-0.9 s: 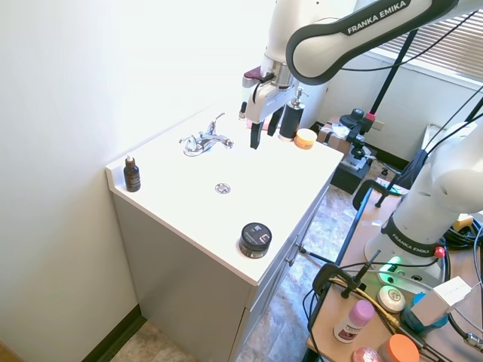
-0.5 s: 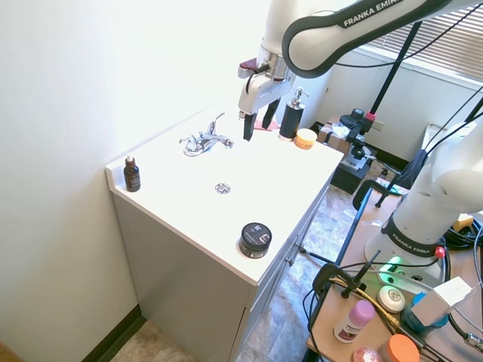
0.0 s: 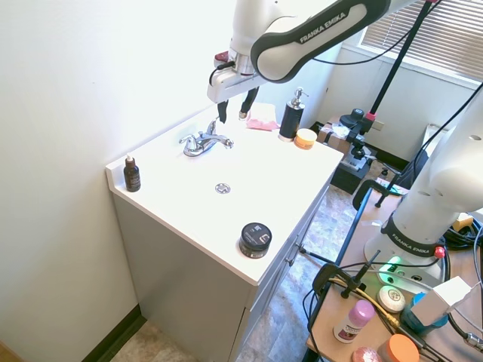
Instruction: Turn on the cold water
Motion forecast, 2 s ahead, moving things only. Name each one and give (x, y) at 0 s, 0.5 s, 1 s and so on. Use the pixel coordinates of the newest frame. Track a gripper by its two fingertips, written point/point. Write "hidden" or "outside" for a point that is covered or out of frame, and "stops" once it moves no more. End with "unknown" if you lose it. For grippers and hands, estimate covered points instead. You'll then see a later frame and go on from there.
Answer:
gripper: (254, 108)/(234, 116) (241, 102)/(220, 109) (243, 105)/(223, 113) (250, 110)/(230, 119) (251, 113)/(231, 120)

